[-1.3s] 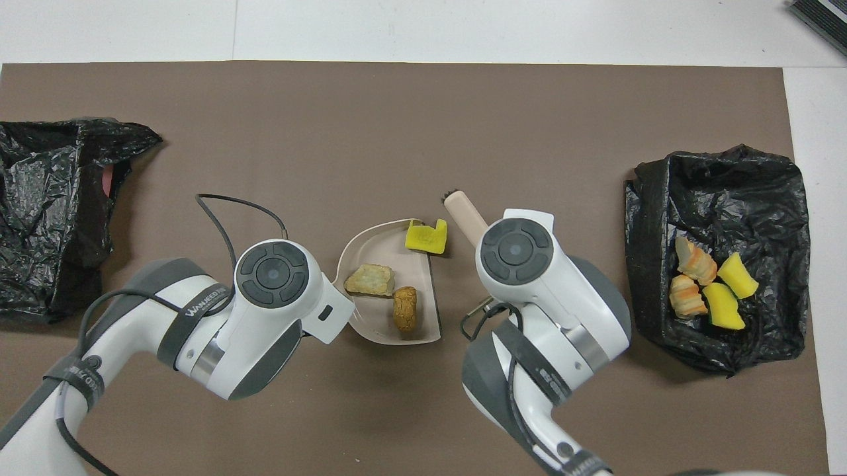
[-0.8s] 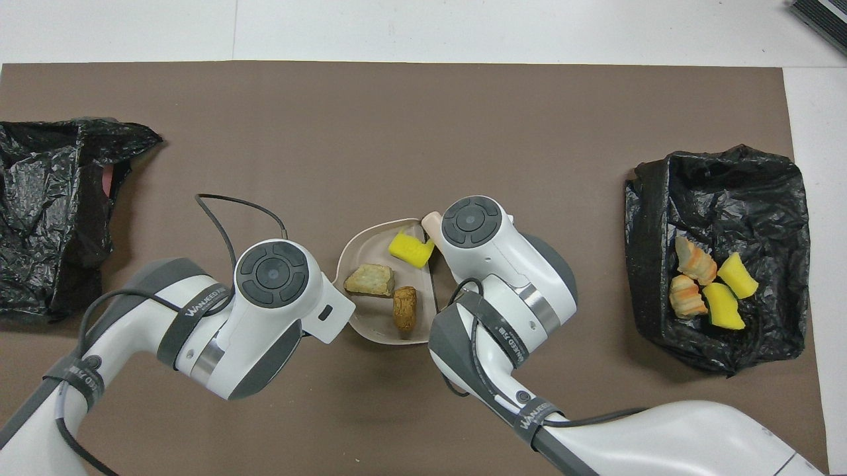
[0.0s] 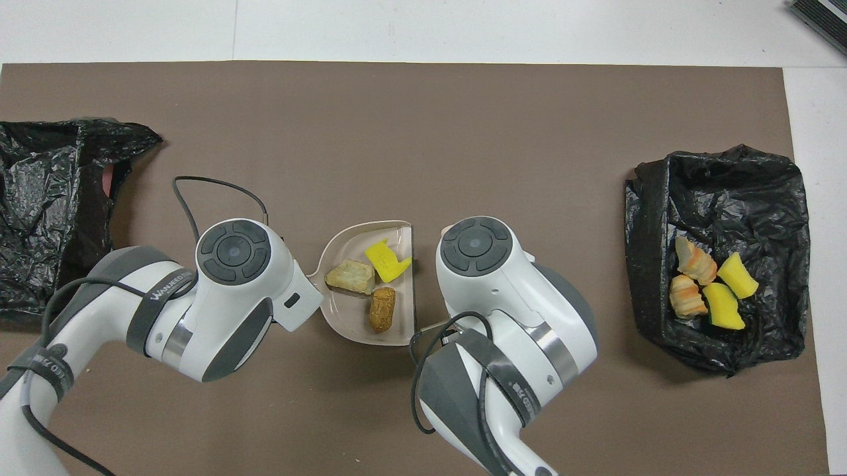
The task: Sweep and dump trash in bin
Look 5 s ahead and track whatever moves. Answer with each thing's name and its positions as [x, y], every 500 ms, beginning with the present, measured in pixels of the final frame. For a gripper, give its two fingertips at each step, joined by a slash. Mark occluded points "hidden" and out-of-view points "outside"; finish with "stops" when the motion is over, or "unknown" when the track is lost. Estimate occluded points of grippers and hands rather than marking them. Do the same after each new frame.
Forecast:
beige dustpan: [357, 282] [310, 263] [163, 245] [48, 230] [5, 222] hidden hidden hidden [48, 186] [178, 157] [285, 142]
yellow sponge piece: [386, 260] [345, 241] [204, 223] [77, 208] [7, 202] [3, 203] [9, 211] [3, 210] hidden hidden hidden
pale bread chunk: [349, 276] [306, 257] [161, 238] [77, 230] hidden hidden [10, 247] [48, 242] stops
brown nugget: [381, 308] [338, 291] [192, 281] [69, 268] [5, 262] hidden [12, 284] [28, 282] stops
robot's left gripper: [281, 291]/[281, 275] [226, 269]/[227, 252] [72, 256]/[73, 236] outside outside outside outside outside outside [111, 223]/[96, 209] [283, 216]/[265, 213]
robot's right gripper: [494, 344]/[480, 348] [442, 402]/[425, 402] [394, 421]/[379, 422] [394, 423]/[379, 424] [394, 419]/[369, 419] [415, 361]/[364, 363] [541, 246]/[488, 252] [673, 211]/[614, 212] [799, 232]/[733, 233] [803, 234]/[736, 234] [817, 230]/[747, 232]

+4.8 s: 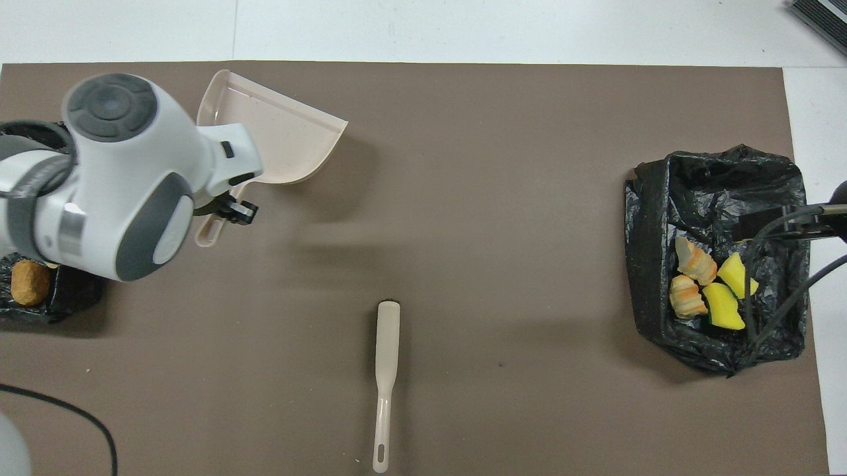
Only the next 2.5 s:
beige dustpan: [261, 139] [335, 149] [380, 162] [391, 170] stops
robot's left gripper: [234, 215]/[216, 208] [346, 213]/[329, 213] [394, 224]/[378, 225] [409, 226]/[373, 227] [366, 210]/[310, 212] [212, 219]/[138, 216]
robot's right gripper: [805, 232]/[737, 233] outside/[782, 248] outside/[796, 262] stops

